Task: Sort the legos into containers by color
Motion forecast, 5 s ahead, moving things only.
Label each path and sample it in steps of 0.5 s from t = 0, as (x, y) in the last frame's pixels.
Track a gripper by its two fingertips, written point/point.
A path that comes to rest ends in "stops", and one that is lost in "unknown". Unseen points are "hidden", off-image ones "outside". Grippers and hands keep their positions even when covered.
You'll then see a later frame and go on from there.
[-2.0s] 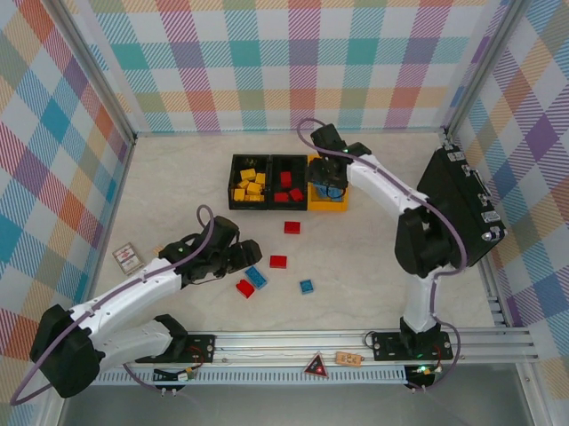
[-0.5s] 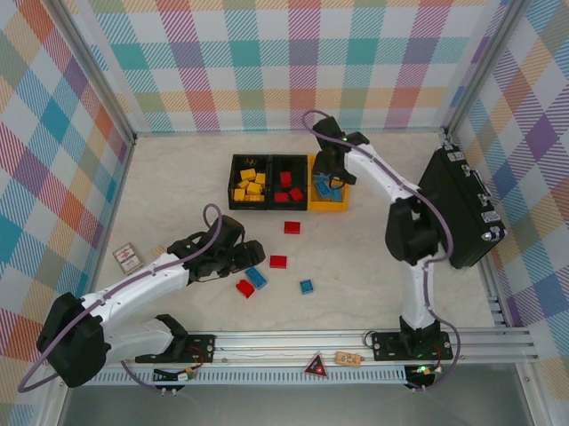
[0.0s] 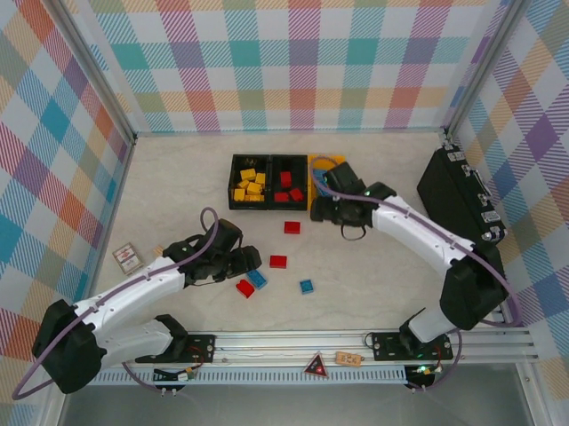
small blue square brick: (307, 287) (307, 287) (307, 287) (309, 283) hidden hidden hidden hidden (328, 182) stops
robot's left gripper: (234, 269)/(256, 261) (230, 285)/(251, 277) (228, 288)/(249, 280) (230, 288)/(251, 279) (242, 279)/(263, 271) (258, 267)/(279, 261) (263, 266)/(284, 261) (261, 266)/(283, 261) (255, 267)/(277, 262) (255, 263)/(280, 260) (269, 258)/(292, 260)
robot's right gripper: (317, 214)/(341, 216) (297, 280)/(322, 274) (297, 287)/(314, 283) (303, 282)/(312, 280) (315, 229)/(325, 228) (327, 182)/(337, 183) (329, 166)/(338, 167) (327, 169)/(340, 170) (330, 173)/(347, 174) (337, 218)/(360, 223) (350, 253)/(372, 260)

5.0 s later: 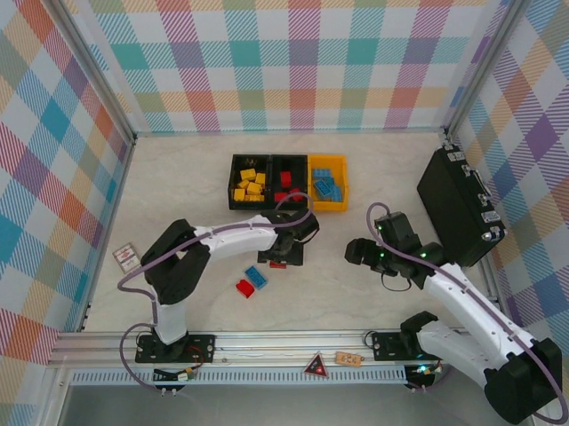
red rectangular brick: (278, 262) (279, 262) hidden hidden (286, 186) (289, 189) (290, 188) hidden (290, 187) (290, 187) hidden
robot's left gripper: (269, 257)/(292, 259) (276, 260)/(287, 262) (281, 226)/(294, 226) (284, 189)/(297, 188) (281, 185)/(294, 184) (280, 187)/(298, 186) (280, 199)/(300, 199) (278, 230)/(305, 230) (280, 231)/(302, 232) (288, 228)/(300, 229) (283, 218)/(295, 218)
robot's right gripper: (350, 253)/(372, 260) (348, 254)/(370, 261) (336, 253)/(355, 261) (329, 250)/(347, 257) stops

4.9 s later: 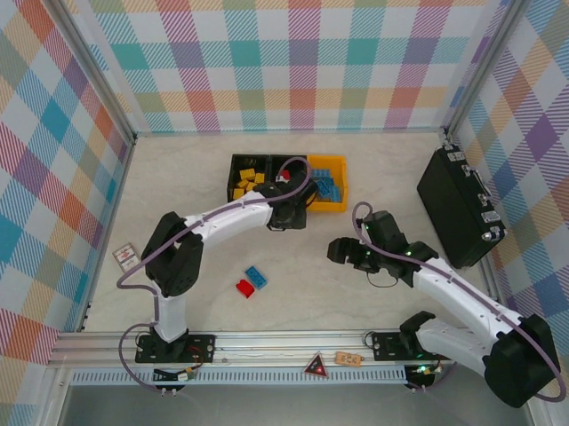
robot's left gripper: (283, 219)/(296, 219) (280, 187)/(293, 186) (282, 175)/(294, 173) (283, 173)/(297, 171) (282, 177)/(300, 174) (269, 191)/(289, 188) (249, 237)/(270, 236) (231, 268)/(255, 272) (231, 283)/(253, 291) (240, 288)/(251, 292) (248, 270)/(259, 273)
robot's right gripper: (329, 253)/(349, 259) (321, 233)/(340, 238) (319, 230)/(339, 235) (319, 231)/(339, 236) (319, 232)/(339, 237) (320, 231)/(339, 236) (318, 241)/(337, 244) (307, 261)/(325, 260) (307, 266)/(325, 266) stops

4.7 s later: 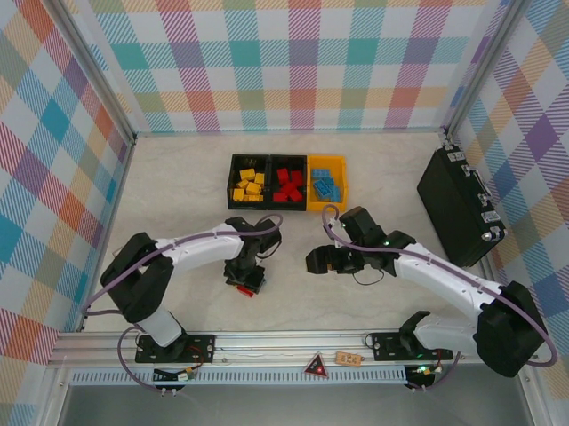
red studded brick: (245, 288) hidden hidden hidden hidden hidden hidden (284, 185) (284, 185) hidden hidden
long blue brick: (255, 277) (255, 277) (255, 277) (255, 277) (255, 277) (255, 277) (255, 277) (255, 277) (256, 275) (274, 253) (292, 230)
robot's left gripper: (240, 287)/(251, 291) (252, 261)/(263, 264) (275, 225)/(286, 227) (286, 192)/(297, 193) (289, 184)/(300, 184) (280, 186)/(301, 185) (266, 199)/(288, 199) (234, 263)/(259, 258) (244, 276)/(265, 267) (253, 275)/(261, 271) (277, 237)/(285, 235)
robot's right gripper: (307, 267)/(325, 267) (306, 263)/(324, 263) (311, 239)/(330, 240) (319, 228)/(340, 232) (319, 220)/(340, 225) (320, 219)/(340, 224) (320, 225)/(340, 229) (317, 245)/(336, 247) (315, 250)/(334, 252) (314, 249)/(333, 251) (325, 242)/(344, 247)

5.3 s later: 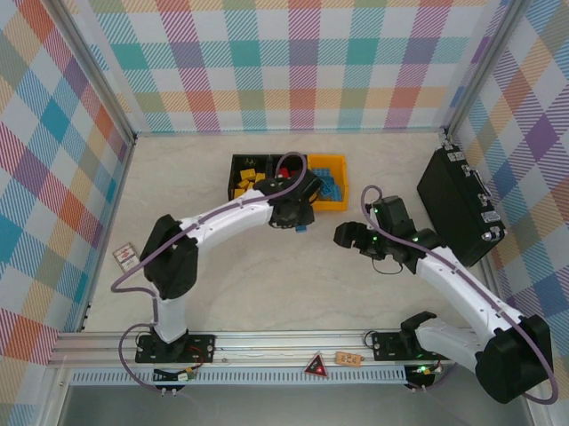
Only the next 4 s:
long blue brick: (299, 221) (311, 206) (324, 191) (330, 186) stops
robot's left gripper: (296, 219)/(304, 218) (321, 196)/(328, 195) (323, 180)/(331, 179) (327, 179)/(339, 176) (323, 180)/(338, 177) (292, 185)/(317, 184) (216, 191)/(249, 188) (165, 214)/(198, 207) (173, 220)/(204, 216)
robot's right gripper: (337, 237)/(357, 244) (348, 225)/(367, 235) (352, 219)/(371, 230) (352, 218)/(370, 229) (352, 217)/(370, 228) (342, 212)/(363, 221) (350, 193)/(378, 201) (386, 208)/(420, 213) (377, 210)/(408, 211)

